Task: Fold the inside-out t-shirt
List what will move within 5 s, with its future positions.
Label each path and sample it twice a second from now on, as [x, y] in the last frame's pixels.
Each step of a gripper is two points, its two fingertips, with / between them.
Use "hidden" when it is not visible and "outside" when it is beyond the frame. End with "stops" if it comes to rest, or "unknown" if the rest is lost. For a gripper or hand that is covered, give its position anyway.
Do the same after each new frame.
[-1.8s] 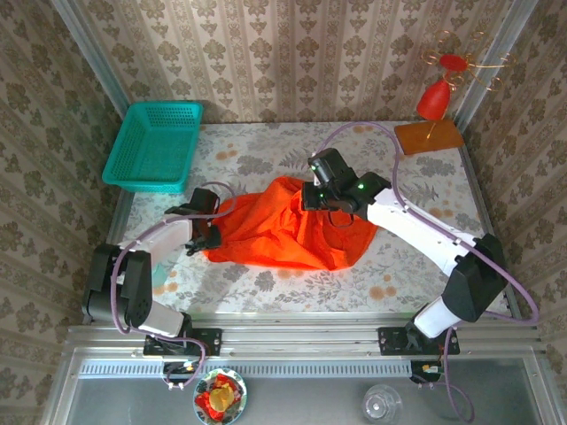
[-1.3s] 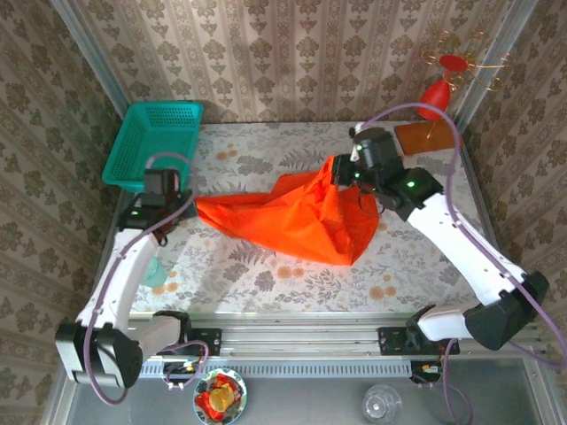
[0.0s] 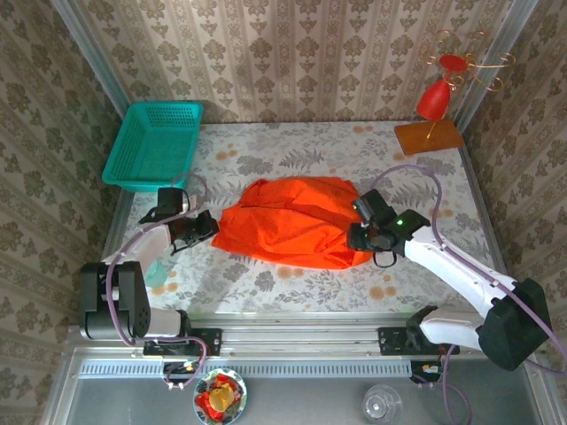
robot's right gripper: [353, 240]/[364, 240] [338, 252]/[348, 251] [363, 233]/[376, 232] [333, 251]/[344, 248] [333, 243]/[347, 238] [327, 247]/[337, 244] [319, 249]/[326, 248] [318, 247]/[332, 243] [315, 247]/[325, 244] [328, 254]/[335, 252] [324, 251]/[330, 249]

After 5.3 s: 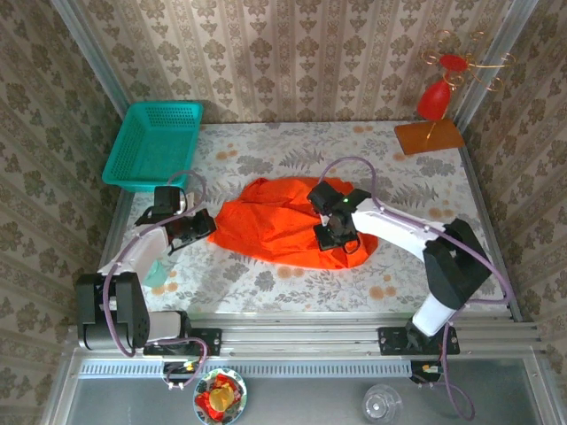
orange t-shirt: [295, 223] [299, 217] [302, 215] [303, 215] [303, 215] [303, 215] [304, 214] [312, 206] [341, 158] [325, 147] [300, 150]
robot's left gripper: [214, 227]/[215, 226] [221, 233]/[228, 231] [226, 240]/[236, 240] [225, 254]/[231, 254] [218, 250]/[229, 247] [224, 254]/[233, 252] [231, 249]/[234, 248] [216, 198]/[217, 198] [222, 154]/[222, 154] [168, 99]/[168, 99] [160, 95]/[161, 95]
robot's right gripper: [328, 244]/[329, 244] [344, 223]/[345, 223] [353, 221]/[354, 221] [354, 221]/[355, 221] [354, 220]/[355, 220] [354, 220]/[355, 220] [355, 219]/[356, 219] [360, 202]/[361, 202] [445, 89]/[446, 89] [399, 120]/[399, 120] [418, 109]/[419, 109]

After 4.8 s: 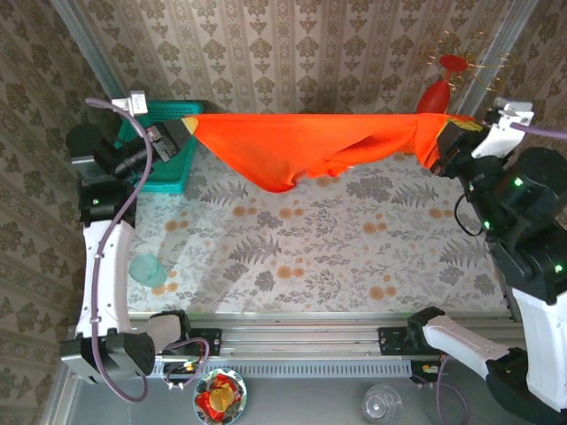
orange t-shirt: [317, 142] [281, 160] [281, 188] [284, 212] [287, 224] [287, 225] [289, 186] [292, 144] [298, 161] [303, 205] [300, 206]
robot's left gripper: [192, 119]/[192, 119] [159, 105]/[160, 105] [168, 124]/[169, 124] [198, 195]/[198, 195] [198, 208]/[198, 208] [197, 209]/[198, 209] [191, 190]/[192, 190] [155, 92]/[155, 92] [144, 98]/[144, 98] [203, 123]/[203, 123] [212, 137]/[221, 133]
robot's right gripper: [449, 116]/[451, 116] [409, 115]/[410, 115] [398, 131]/[399, 131] [333, 222]/[335, 222] [358, 217]/[372, 219] [353, 218]/[360, 220] [376, 190]/[377, 191] [467, 99]/[468, 100] [521, 116]/[523, 116] [415, 110]/[416, 110] [379, 131]/[390, 133]

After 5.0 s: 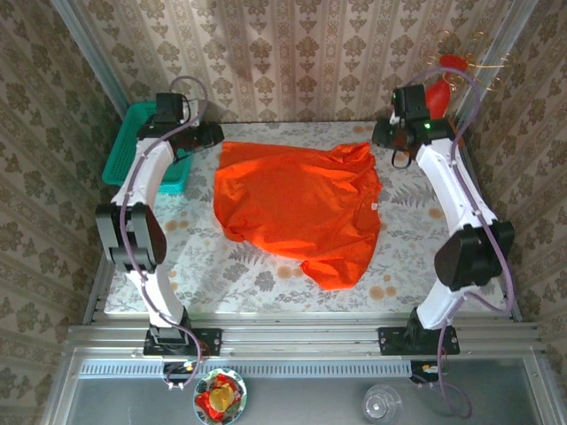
orange t-shirt: [299, 205] [299, 205] [299, 205] [299, 205] [299, 205] [306, 185] [307, 192] [308, 198] [309, 202] stops
robot's left gripper: [212, 140]/[222, 136] [218, 222]/[229, 218] [225, 237]/[235, 230] [231, 240]/[231, 239] [221, 228]/[222, 228] [196, 189]/[197, 188] [220, 202]/[221, 202] [243, 193]/[252, 192] [244, 220]/[254, 220] [222, 220]/[232, 219] [220, 212]/[231, 210]
robot's right gripper: [379, 135]/[389, 137] [354, 223]/[365, 225] [347, 245]/[359, 247] [346, 261]/[364, 265] [351, 271]/[352, 271] [396, 202]/[397, 202] [394, 209]/[395, 209] [391, 218]/[392, 218] stops

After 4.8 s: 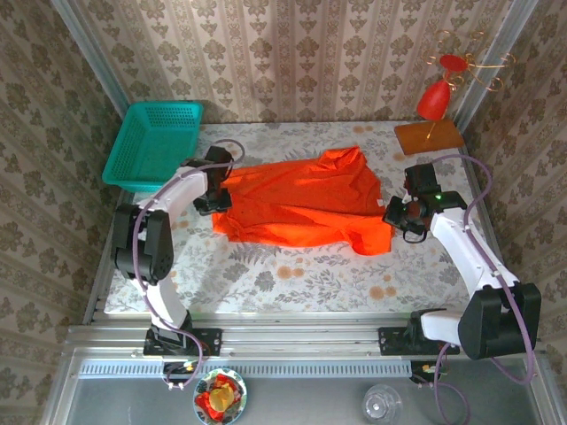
orange t-shirt: [308, 203] [309, 203] [310, 203] [345, 160] [355, 131] [286, 146] [287, 129] [302, 157] [296, 190] stops
robot's left gripper: [211, 212]/[219, 211] [223, 219]/[233, 216] [235, 214]/[238, 213] [211, 129]/[212, 128] [190, 93]/[191, 93] [160, 80]/[160, 80] [152, 26]/[153, 26] [194, 176]/[195, 176] [207, 241]/[208, 240] [203, 224]/[204, 223] [197, 215]/[198, 214]
robot's right gripper: [391, 219]/[392, 220] [392, 219]/[393, 220] [392, 219]/[393, 220] [409, 163]/[410, 164] [503, 88]/[504, 88] [443, 103]/[443, 103] [439, 53]/[440, 53] [392, 186]/[392, 186] [379, 253]/[391, 260] [354, 244]/[371, 250] [365, 222]/[379, 227]

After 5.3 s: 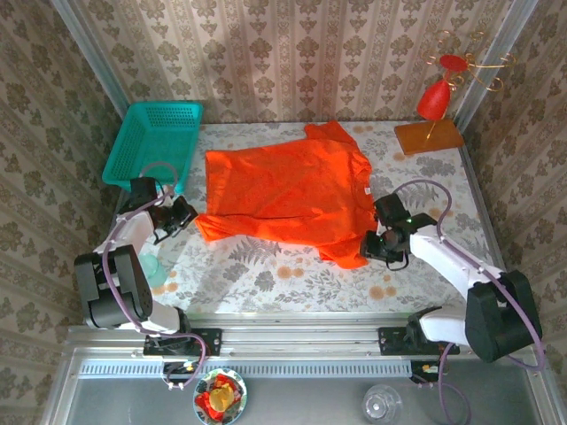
orange t-shirt: [295, 193] [295, 193] [295, 193] [292, 190] [289, 182] [284, 167] [302, 170] [300, 189] [296, 212] [301, 224] [301, 226]
robot's left gripper: [196, 215]/[196, 215] [194, 216]/[194, 215] [192, 216]/[193, 215] [192, 216]/[193, 215] [184, 198]/[184, 197] [149, 135]/[149, 135] [118, 99]/[118, 99] [116, 93]/[117, 93] [185, 138]/[185, 137] [205, 138]/[214, 131] [227, 201]/[237, 197]
robot's right gripper: [365, 253]/[376, 255] [358, 264]/[370, 263] [356, 261]/[366, 260] [359, 258]/[360, 258] [366, 220]/[367, 220] [399, 155]/[400, 155] [523, 95]/[524, 95] [498, 49]/[499, 49] [387, 101]/[388, 101] [355, 110]/[370, 115] [332, 150]/[345, 156]

